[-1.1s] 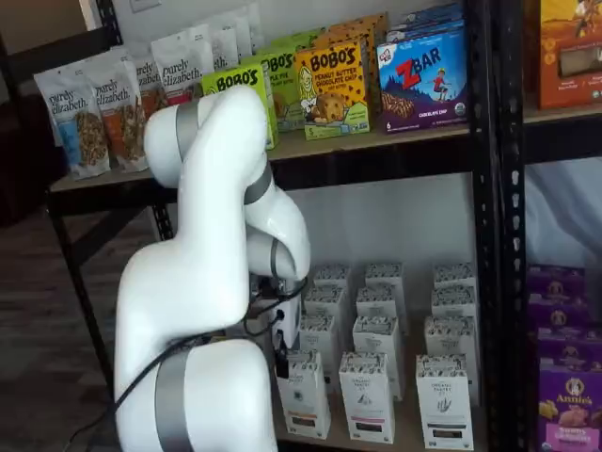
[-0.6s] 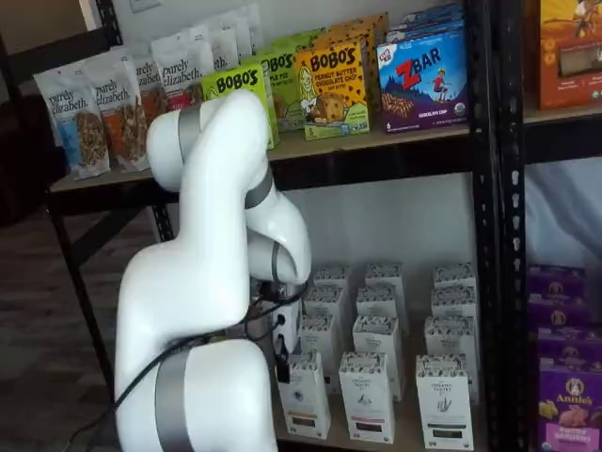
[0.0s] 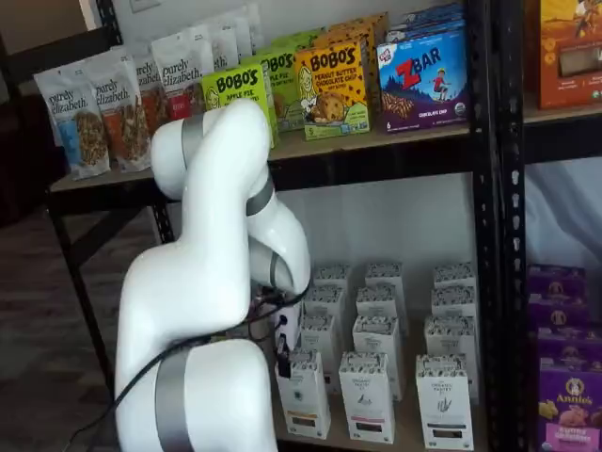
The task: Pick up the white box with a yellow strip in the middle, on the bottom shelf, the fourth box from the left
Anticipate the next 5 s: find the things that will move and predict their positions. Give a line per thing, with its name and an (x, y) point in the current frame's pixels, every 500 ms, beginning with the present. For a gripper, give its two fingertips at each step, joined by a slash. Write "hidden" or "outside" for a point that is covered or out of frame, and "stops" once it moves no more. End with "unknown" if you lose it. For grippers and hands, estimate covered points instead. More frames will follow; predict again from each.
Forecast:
gripper: (285, 366)/(294, 339) (289, 363)/(298, 336) (295, 364)/(304, 337) (297, 365)/(305, 339) (300, 369)/(308, 344) (300, 374)/(308, 348) (302, 376)/(310, 350) (302, 377)/(309, 354) stops

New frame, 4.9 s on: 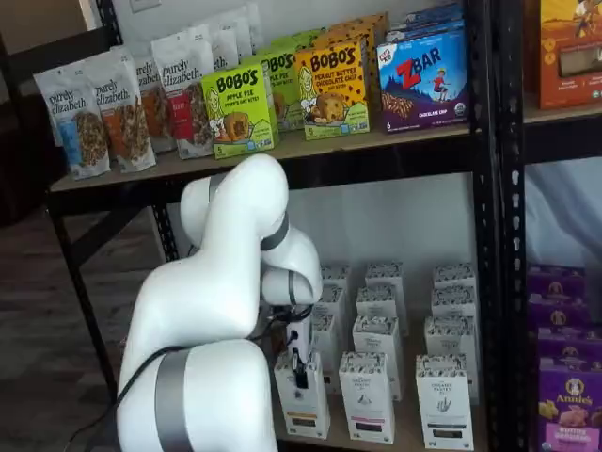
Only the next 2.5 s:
white box with yellow strip: (303, 395) (302, 395) (298, 401) (293, 409) (288, 413) (283, 415)
gripper: (302, 374)/(307, 358) (301, 374)/(306, 358) (295, 381)/(301, 364) (288, 388)/(294, 370) (281, 388)/(288, 370) (275, 390)/(282, 370)

